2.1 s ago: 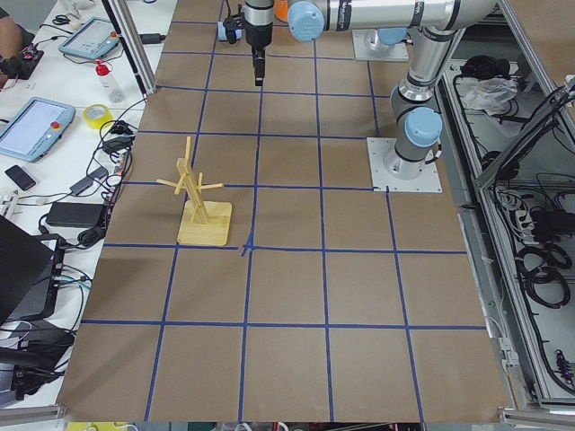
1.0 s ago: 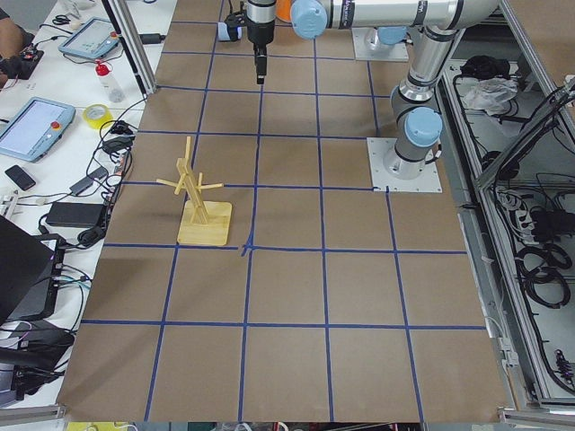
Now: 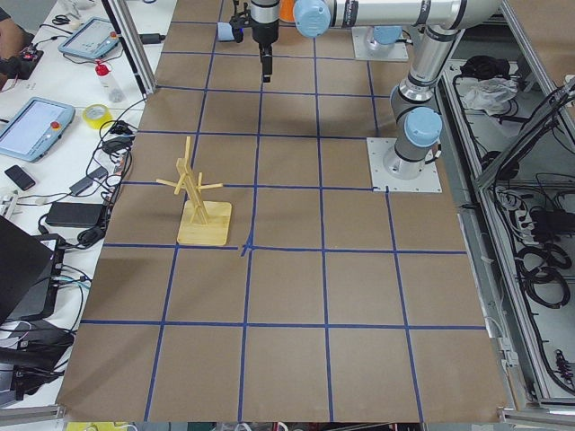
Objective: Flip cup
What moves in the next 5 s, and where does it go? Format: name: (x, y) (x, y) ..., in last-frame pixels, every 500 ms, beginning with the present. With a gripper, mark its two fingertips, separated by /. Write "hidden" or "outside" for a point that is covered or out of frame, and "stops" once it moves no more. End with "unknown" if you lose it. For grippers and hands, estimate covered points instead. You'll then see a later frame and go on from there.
light blue cup: (227, 31) (227, 31) (227, 31) (227, 31) (227, 31) (227, 31) (227, 31) (227, 31) (238, 51) (248, 71) (254, 79)
robot's right gripper: (237, 4)/outside (225, 22)/(227, 10) (223, 31)/(225, 20) (223, 33)/(225, 22) (221, 34)/(224, 23) (219, 34)/(226, 24) (219, 35)/(226, 27) (217, 35)/(221, 27) (228, 59)/(223, 49) (253, 81)/(241, 73) (267, 86)/(250, 82)

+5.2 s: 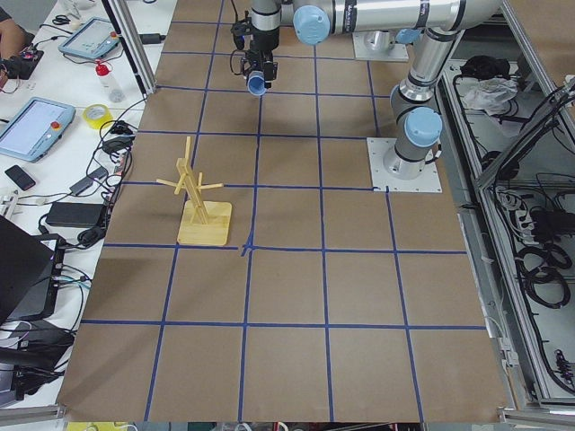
light blue cup: (257, 83) (257, 87) (257, 90) (256, 93) stops
robot's left gripper: (268, 88)/(265, 70) (267, 88)/(265, 70) (267, 88)/(264, 70) (267, 89)/(264, 71) (266, 91)/(263, 73) (264, 91)/(262, 73) (263, 91)/(261, 72) (256, 89)/(253, 68) (250, 95)/(248, 73) (246, 98)/(244, 77) (251, 97)/(249, 78)
robot's right gripper: (266, 89)/(249, 86) (266, 92)/(248, 90) (265, 95)/(247, 92) (265, 98)/(248, 96) (265, 99)/(248, 96) (265, 95)/(245, 91) (261, 72)/(242, 65) (273, 20)/(257, 13) outside outside outside

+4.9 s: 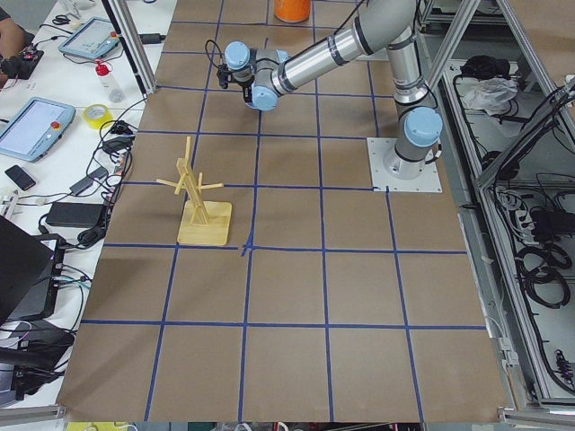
light blue cup: (255, 95) (255, 95) (255, 95) (252, 94) (245, 94) (234, 111) (222, 127) (217, 138) (219, 142) stops
robot's left gripper: (250, 98)/(248, 78) (254, 98)/(252, 77) (255, 95)/(254, 82) (250, 90)/(249, 83) (243, 85)/(242, 84) (227, 94)/(227, 93) (215, 118)/(215, 117) (217, 132)/(217, 131) (217, 136)/(217, 129) (226, 119)/(226, 102) (250, 92)/(250, 74)

